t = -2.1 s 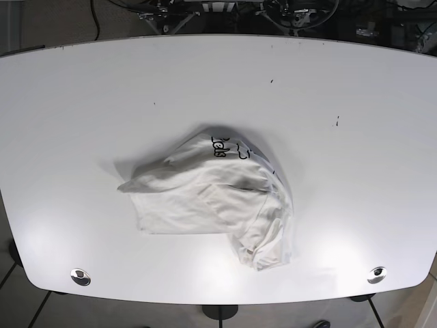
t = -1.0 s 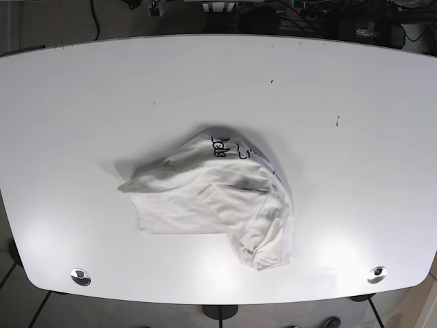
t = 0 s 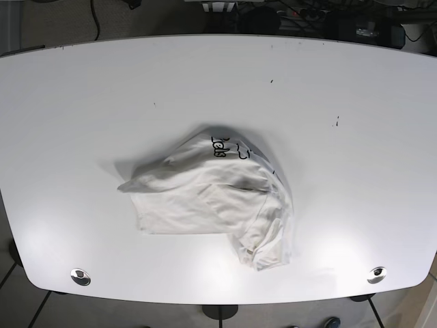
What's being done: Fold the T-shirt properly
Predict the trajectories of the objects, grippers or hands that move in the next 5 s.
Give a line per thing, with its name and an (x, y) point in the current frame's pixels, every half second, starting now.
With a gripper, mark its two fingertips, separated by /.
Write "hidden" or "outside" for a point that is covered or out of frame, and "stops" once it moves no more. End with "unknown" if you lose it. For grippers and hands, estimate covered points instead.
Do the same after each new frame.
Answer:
white printed T-shirt: (220, 197) (220, 197) (220, 197) (220, 197) (220, 197) (220, 191) (221, 176) (204, 153) (199, 148) (199, 172) (197, 202)
robot's left gripper: outside (359, 15)/(334, 14) (368, 96)/(342, 99) (367, 132)/(334, 134) (365, 124)/(334, 126) (364, 124)/(334, 126) (346, 124)/(315, 123) (348, 132)/(317, 131) (348, 131)/(317, 130) (346, 128)/(316, 127) (320, 131)/(288, 126)
robot's right gripper: outside (131, 18)/(125, 18) (118, 102)/(112, 102) (177, 196)/(144, 206) (250, 192)/(226, 211) (241, 190)/(238, 192) (241, 184)/(238, 188) (204, 124)/(185, 134) (213, 189)/(180, 204) (225, 187)/(216, 191) (233, 241)/(231, 242)

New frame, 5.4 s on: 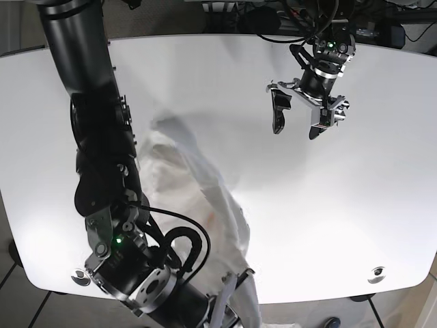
white printed T-shirt: (197, 225) (236, 253) (229, 256) (229, 256) (218, 248) (289, 290) (278, 226) (242, 133) (242, 128) (242, 128) (238, 143)
robot's left gripper: (314, 134)/(282, 129) (287, 145)/(255, 136) (257, 163)/(228, 156) (239, 176)/(212, 169) (259, 176)/(258, 176) (406, 286)/(405, 286) (404, 212)/(403, 212) (404, 135)/(403, 135) (403, 134)/(402, 134) (398, 133)/(397, 132) (398, 133)/(397, 133)
robot's right gripper: outside outside outside outside outside outside (128, 275)/(126, 275) (115, 159)/(113, 159) (172, 142)/(142, 153) (188, 152)/(162, 172) (155, 165)/(154, 166)

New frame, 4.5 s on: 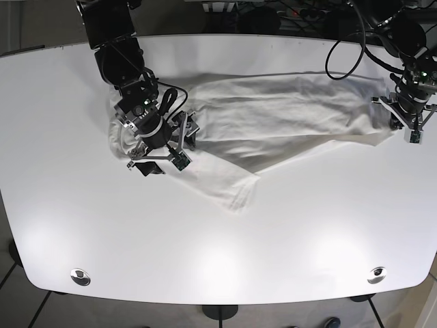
white printed T-shirt: (242, 128) (238, 143) (233, 158) (229, 164) (226, 169) (223, 173) (218, 163) (218, 160) stops
robot's left gripper: (398, 133)/(397, 132) (398, 133)/(397, 133) (406, 176)/(405, 176) (423, 302)/(421, 302) (400, 240)/(399, 240) (391, 144)/(390, 144) (422, 111)/(399, 111) (410, 119)/(384, 116) (396, 135)/(369, 134) (389, 131)/(368, 131) (377, 136)/(377, 136)
robot's right gripper: (188, 152)/(162, 172) (155, 165)/(154, 166) (129, 202)/(128, 203) outside (100, 273)/(98, 273) (112, 143)/(111, 143) (109, 109)/(107, 109) (120, 111)/(106, 115) (120, 111)/(106, 115) (120, 113)/(105, 117) (121, 117)/(110, 120)

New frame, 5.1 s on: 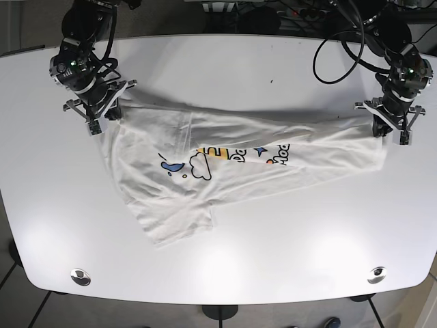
white printed T-shirt: (218, 160) (218, 160) (218, 160) (230, 207) (241, 254) (253, 301) (246, 249) (240, 197) (236, 165) stops
robot's left gripper: (381, 141)/(380, 140) (384, 146)/(383, 146) (384, 146)/(383, 146) (389, 187)/(389, 187) (400, 308)/(399, 308) outside (408, 157)/(408, 157) (409, 133)/(409, 133) (399, 171)/(398, 171) (412, 186)/(387, 187) (404, 157)/(379, 155)
robot's right gripper: (116, 118)/(115, 119) (124, 115)/(100, 122) (121, 108)/(119, 108) (112, 155)/(110, 155) (121, 296)/(119, 297) (95, 327)/outside (116, 134)/(114, 135) (119, 105)/(117, 106) (119, 122)/(117, 122) (122, 118)/(112, 120) (115, 100)/(87, 103)

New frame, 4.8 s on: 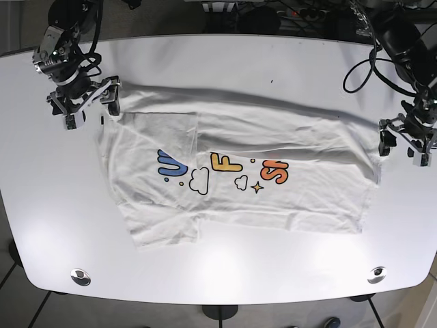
white printed T-shirt: (236, 165) (234, 164) (235, 148) (231, 123) (230, 115) (230, 115) (231, 115) (233, 115) (237, 116) (246, 116) (249, 115)
robot's left gripper: (411, 161)/(385, 159) (385, 150)/(376, 149) (395, 114)/(393, 114) (402, 74)/(392, 74) (418, 92)/(396, 90) (403, 158)/(382, 157) (407, 179)/(386, 184) (395, 169)/(375, 175) (376, 176)/(375, 176) (393, 173)/(393, 173) (393, 173)/(393, 173)
robot's right gripper: (113, 116)/(83, 120) (110, 102)/(100, 102) (103, 94)/(100, 94) (95, 72)/(92, 72) (99, 78)/(75, 80) (112, 167)/(90, 171) (142, 183)/(123, 185) (143, 181)/(141, 181) (141, 182)/(140, 182) (127, 178)/(124, 179) (147, 185)/(137, 185)

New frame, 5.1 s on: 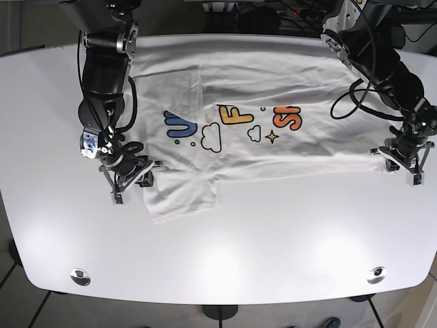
white printed T-shirt: (249, 115) (254, 109) (251, 87) (254, 81) (255, 81) (251, 107) (249, 126) (249, 126) (249, 126) (236, 126) (216, 127)
robot's left gripper: (394, 173)/(393, 173) (395, 171)/(395, 171) (404, 125)/(403, 125) (418, 108)/(399, 110) (405, 91)/(388, 92) (385, 133)/(372, 135) (423, 133)/(400, 138) (408, 131)/(389, 137) (391, 136)/(384, 139) (370, 142)/(368, 142) (283, 154)/(280, 153)
robot's right gripper: (147, 183)/(146, 183) (129, 178)/(128, 178) (117, 117)/(116, 117) (131, 94)/(105, 98) (151, 101)/(143, 104) (142, 136)/(135, 138) (141, 137)/(134, 138) (142, 136)/(134, 138) (142, 134)/(135, 136) stops

